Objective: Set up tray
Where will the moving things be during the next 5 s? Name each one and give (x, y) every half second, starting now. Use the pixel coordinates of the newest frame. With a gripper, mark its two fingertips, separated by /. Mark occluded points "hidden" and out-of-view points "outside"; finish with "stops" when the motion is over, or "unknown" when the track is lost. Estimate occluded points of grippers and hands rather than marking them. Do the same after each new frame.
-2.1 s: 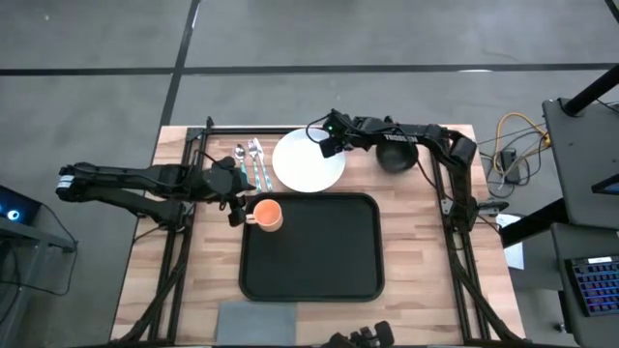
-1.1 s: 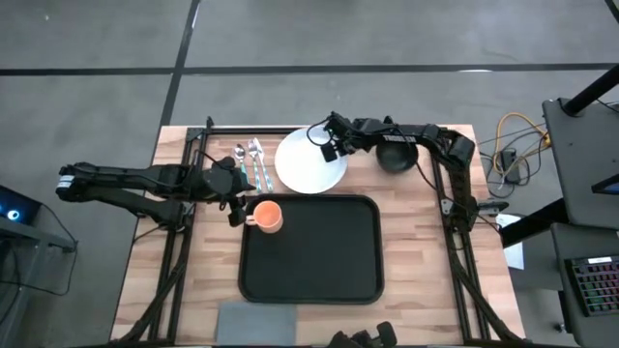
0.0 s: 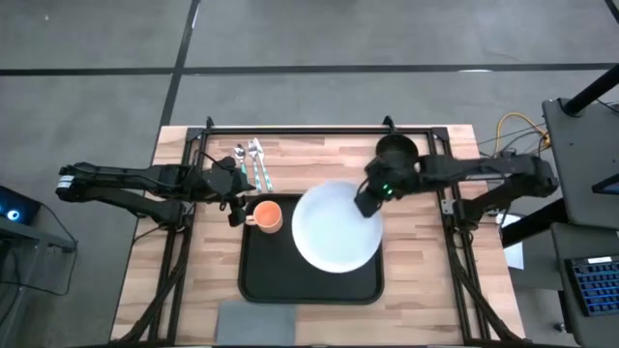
white plate: (337, 226) (317, 239) (310, 249) stops
black bowl: (397, 154) (397, 154) (397, 154) (397, 154) (397, 154) (397, 154) (397, 154) (397, 154) (401, 157) (366, 188) (330, 220)
robot's right gripper: (363, 193)/(363, 193) (341, 211)/(341, 211) (328, 216)/(328, 216) (333, 212)/(333, 212) (331, 209)/(335, 205) (361, 176)/(370, 171) (377, 160)/(388, 156) (377, 166)/(387, 163) (383, 167)/(384, 167) (371, 192)/(371, 192) (332, 246)/(332, 246)

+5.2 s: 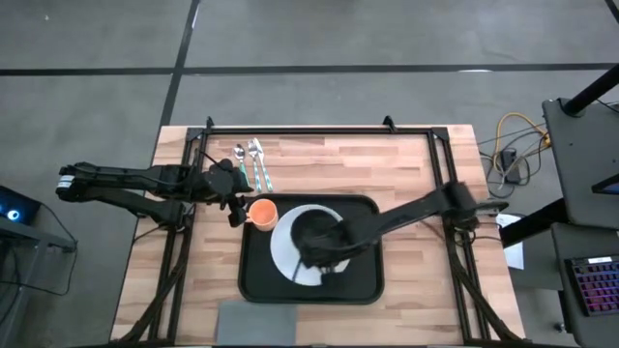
black bowl: (315, 233) (307, 245) (308, 245) (309, 243) (309, 243) stops
robot's right gripper: (317, 258)/(317, 258) (310, 272)/(310, 271) (316, 270)/(315, 269) (311, 272)/(309, 265) (338, 249)/(339, 240) (356, 247)/(358, 241) (353, 244)/(355, 238) (348, 242)/(350, 236) (338, 223)/(340, 218) (301, 258)/(300, 248) (313, 318)/(306, 309)

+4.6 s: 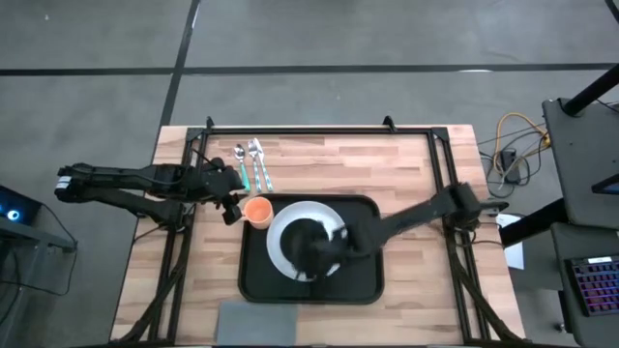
gray cloth napkin: (256, 324) (256, 324) (256, 324) (256, 324) (256, 324) (256, 324) (256, 324) (256, 324) (256, 324) (259, 322) (273, 315)
robot's right gripper: (300, 273)/(298, 262) (313, 320)/(307, 311) (310, 335)/(303, 327) (308, 334)/(299, 330) (302, 318)/(294, 315) (301, 314)/(293, 312) (303, 319)/(295, 317) (299, 319)/(291, 317) (295, 320)/(287, 318) (290, 314)/(290, 314) (286, 309)/(286, 309)

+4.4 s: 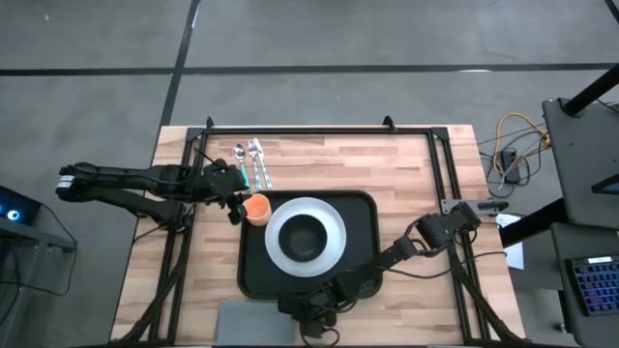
gray cloth napkin: (256, 324) (271, 317) (285, 310) (299, 303) (322, 281) (331, 275) (358, 271) (367, 281) (368, 302) (373, 304) (379, 307)
robot's right gripper: (291, 317)/(291, 317) (287, 311)/(287, 311) (291, 298)/(291, 298) (309, 282)/(309, 282) (332, 268)/(332, 268) (344, 268)/(344, 268) (378, 266)/(378, 266) (381, 274)/(381, 274) (402, 303)/(402, 303) (390, 293)/(390, 293) (389, 298)/(389, 298)

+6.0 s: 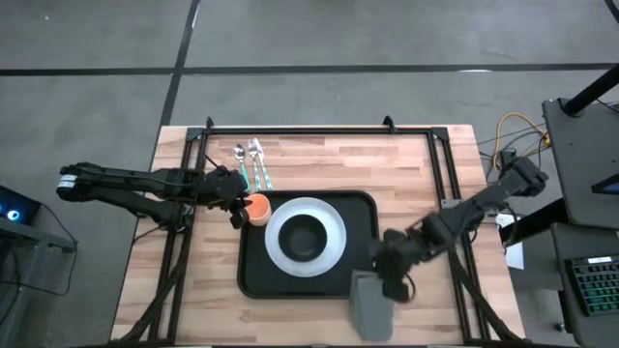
gray cloth napkin: (372, 304) (372, 264) (368, 246) (368, 239) (367, 236) (366, 233) stops
robot's right gripper: (380, 278)/(380, 278) (365, 233)/(365, 233) (362, 215)/(362, 215) (359, 210)/(360, 209) (360, 228)/(363, 220) (372, 249)/(378, 240) (365, 269)/(370, 259) (373, 270)/(378, 260) (377, 266)/(383, 256) (377, 263)/(377, 263) (374, 256)/(374, 256)

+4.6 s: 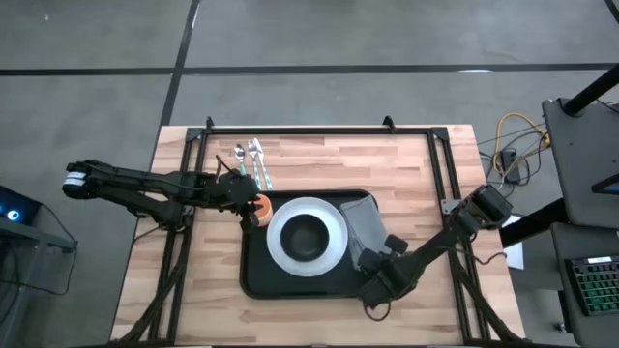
robot's right gripper: (375, 262)/(376, 262) (370, 256)/(370, 256) (367, 261)/(368, 259) (368, 271)/(373, 262) (369, 267)/(374, 256) (369, 280)/(372, 267) (368, 282)/(369, 271) (367, 276)/(368, 266) (368, 270)/(368, 262) (368, 267)/(368, 267) (353, 268)/(353, 268)

